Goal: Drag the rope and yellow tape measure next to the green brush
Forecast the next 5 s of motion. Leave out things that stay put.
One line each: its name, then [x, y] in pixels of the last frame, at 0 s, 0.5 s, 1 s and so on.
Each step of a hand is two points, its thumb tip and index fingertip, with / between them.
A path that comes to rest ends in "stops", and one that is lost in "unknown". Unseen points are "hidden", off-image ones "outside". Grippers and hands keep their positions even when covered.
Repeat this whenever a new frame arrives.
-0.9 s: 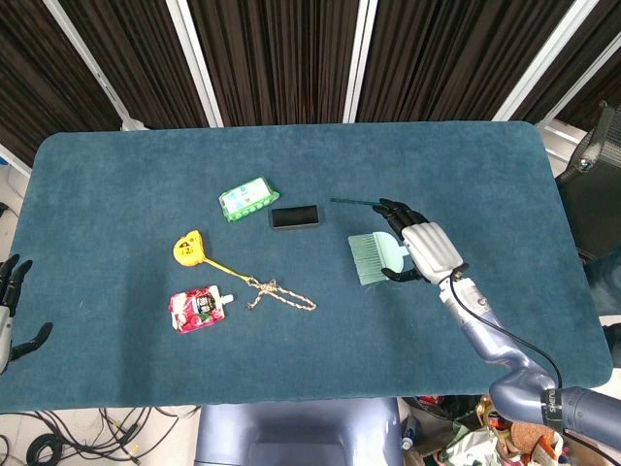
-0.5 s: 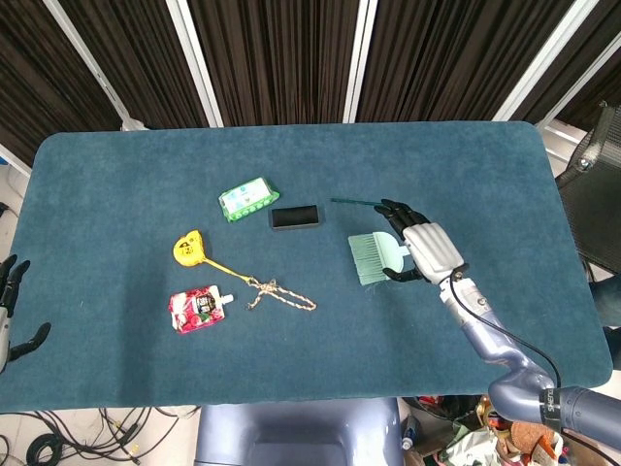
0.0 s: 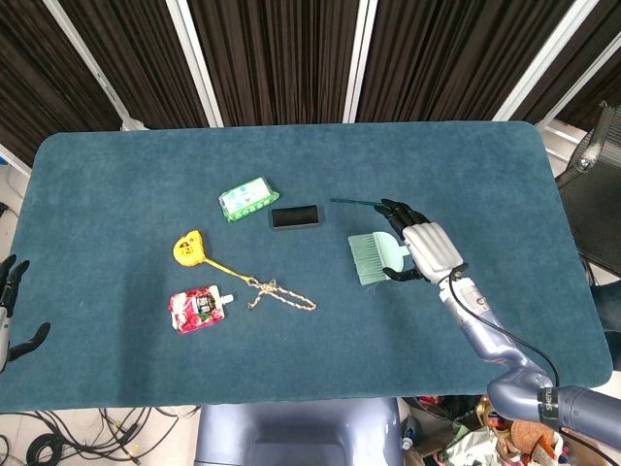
yellow tape measure: [193, 251] [193, 251] [193, 251] [193, 251] [193, 251] [193, 251] [193, 251] [193, 251] [195, 253] [205, 259] [252, 269]
knotted beige rope: [279, 294] [279, 294] [279, 294] [279, 294] [279, 294] [279, 294] [279, 294] [279, 294] [282, 288] [302, 266] [349, 251]
right robot hand: [383, 269]/[374, 207] [381, 285]/[369, 225] [361, 314]/[346, 267] [340, 318]/[329, 294] [324, 318]/[317, 302] [317, 316]/[311, 304] [311, 313]/[308, 305] [310, 310]/[307, 303] [315, 300]/[313, 293] [342, 272]/[340, 264] [390, 249]/[389, 241]

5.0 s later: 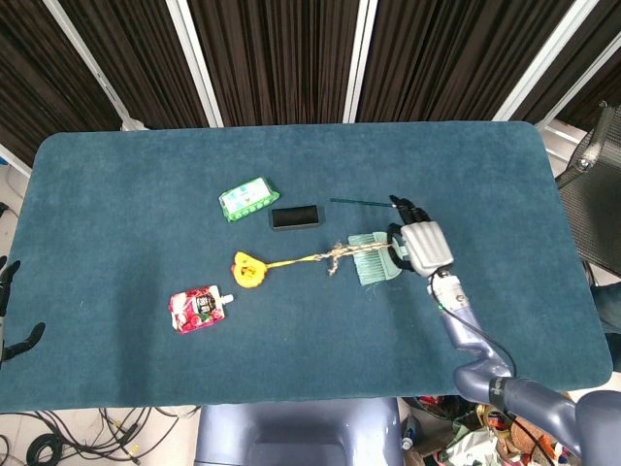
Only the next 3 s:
yellow tape measure: [252, 269] [321, 277] [393, 284] [439, 285] [451, 283] stops
knotted beige rope: [349, 251] [419, 246] [492, 243] [536, 239] [486, 235] [421, 253] [410, 257]
green brush: [380, 256] [380, 256] [392, 246] [400, 243] stops
right robot hand: [390, 249]/[389, 241] [459, 235]/[460, 228] [535, 228]/[537, 220] [576, 225]/[579, 217] [499, 229]/[501, 222] [464, 251]/[465, 202] [491, 301]/[501, 240]

